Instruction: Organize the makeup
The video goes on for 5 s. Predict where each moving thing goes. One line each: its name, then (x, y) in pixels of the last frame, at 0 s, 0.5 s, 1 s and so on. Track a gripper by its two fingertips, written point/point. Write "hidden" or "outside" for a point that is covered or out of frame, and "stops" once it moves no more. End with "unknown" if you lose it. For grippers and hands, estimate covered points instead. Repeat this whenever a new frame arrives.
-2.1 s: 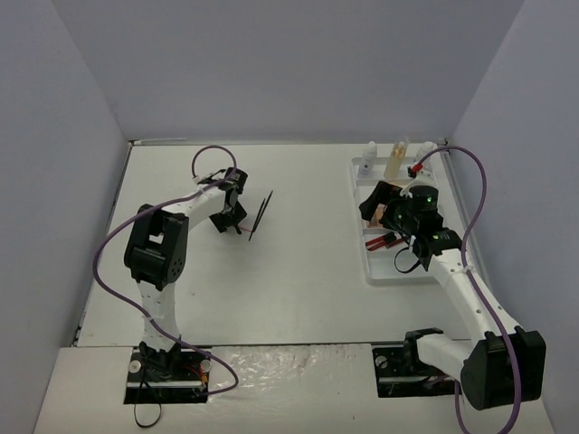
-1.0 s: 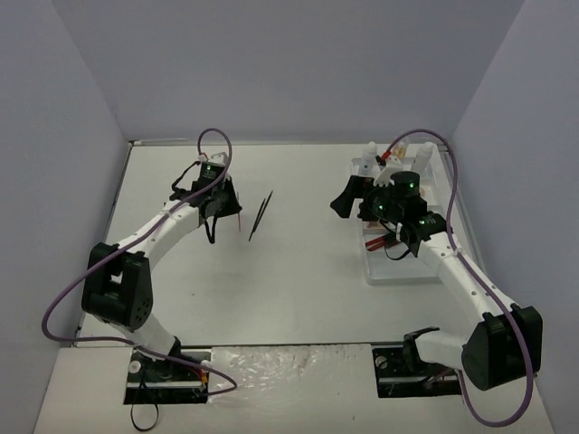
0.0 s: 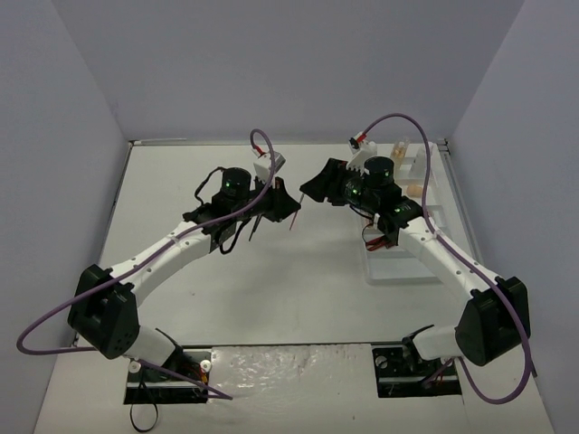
thin pink makeup brush: (298, 209) (304, 207) (320, 212) (366, 235) (396, 257) stops
thin black makeup brush: (257, 220) (257, 220) (257, 220) (257, 220) (257, 220) (257, 220) (257, 220) (257, 220) (254, 219) (251, 215) (260, 188)
robot's left gripper: (299, 205)/(300, 205) (307, 200)/(308, 201) (300, 203)/(313, 208) (238, 206)/(269, 209) (217, 211)/(250, 211) (221, 218)/(251, 219) (239, 228)/(252, 230) (246, 237)/(256, 239) (248, 237)/(253, 239) (239, 241)/(241, 241) (251, 214)/(252, 214)
robot's right gripper: (301, 188)/(315, 189) (301, 191)/(307, 192) (312, 201)/(314, 201) (378, 224)/(380, 226) (406, 249)/(408, 252) (404, 243)/(418, 262) (398, 214)/(422, 232) (394, 214)/(418, 230) (393, 213)/(417, 230) (387, 213)/(411, 227) (335, 196)/(356, 204)

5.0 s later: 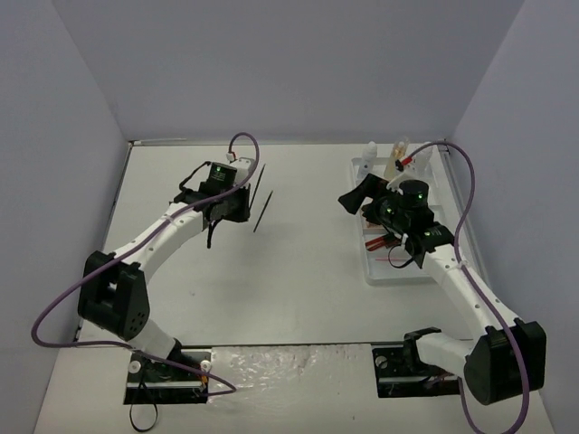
thin black makeup brush: (257, 188) (288, 187) (308, 190) (314, 195) (338, 209) (386, 235) (404, 260) (405, 266) stops
robot's left gripper: (249, 215)/(250, 215) (286, 215)/(288, 216) (295, 219)/(296, 219) (300, 220)/(301, 221) (276, 213)/(303, 222) (236, 214)/(268, 221) (228, 223)/(260, 230) (228, 223)/(259, 229) (248, 214)/(273, 217) (254, 214)/(268, 216) (260, 217)/(266, 218)
robot's right gripper: (339, 198)/(361, 206) (305, 180)/(320, 183) (303, 184)/(313, 186) (305, 187)/(307, 187) (334, 202)/(336, 203) (401, 230)/(403, 232) (411, 256)/(412, 259) (409, 246)/(416, 268) (406, 197)/(434, 219) (401, 200)/(432, 217) (397, 201)/(428, 217)

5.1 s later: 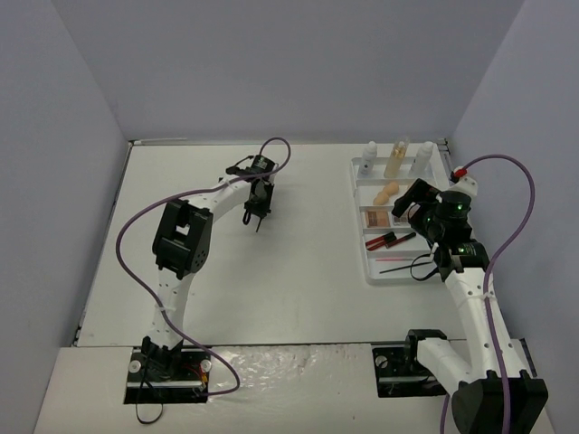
thin black makeup brush: (264, 211) (261, 222) (290, 204) (303, 203) (313, 207) (355, 222) (399, 250) (401, 266) (396, 271) (394, 276) (394, 276)
robot's left gripper: (263, 218)/(264, 218) (261, 227)/(262, 228) (291, 210)/(292, 210) (307, 214)/(309, 215) (310, 215)/(311, 215) (274, 212)/(302, 222) (199, 202)/(234, 205) (199, 205)/(234, 208) (201, 204)/(236, 208) (166, 199)/(206, 198) (126, 231)/(170, 226)
robot's right gripper: (396, 201)/(427, 217) (361, 197)/(388, 206) (313, 194)/(333, 199) (305, 192)/(317, 194) (309, 195)/(311, 195) (358, 204)/(361, 206) (416, 243)/(417, 245) (416, 257)/(419, 268) (419, 223)/(437, 252) (444, 199)/(482, 219) (464, 227)/(512, 241)

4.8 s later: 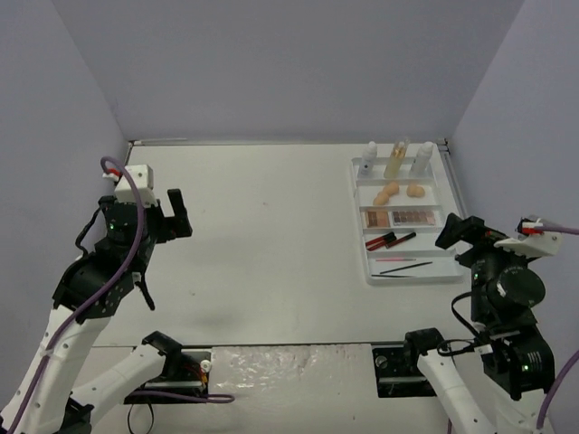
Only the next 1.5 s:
robot's left gripper: (143, 213)/(186, 209) (125, 236)/(169, 230) (129, 234)/(173, 228) (132, 225)/(176, 220)
robot's right gripper: (451, 212)/(495, 229) (461, 230)/(509, 242) (459, 224)/(508, 235) (446, 221)/(494, 229)

